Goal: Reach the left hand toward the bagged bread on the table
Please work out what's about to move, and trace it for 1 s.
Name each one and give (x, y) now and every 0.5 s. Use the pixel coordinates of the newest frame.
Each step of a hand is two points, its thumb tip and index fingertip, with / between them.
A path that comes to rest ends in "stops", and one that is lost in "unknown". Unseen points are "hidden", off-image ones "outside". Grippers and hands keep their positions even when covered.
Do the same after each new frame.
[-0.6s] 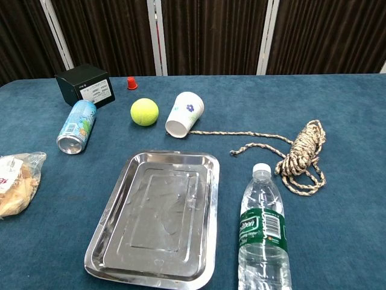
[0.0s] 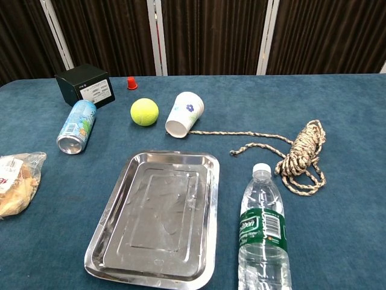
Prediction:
bagged bread: (16, 184) (16, 184) (7, 188)
left hand: outside (0, 164)/(20, 147) (11, 182)/(5, 157)

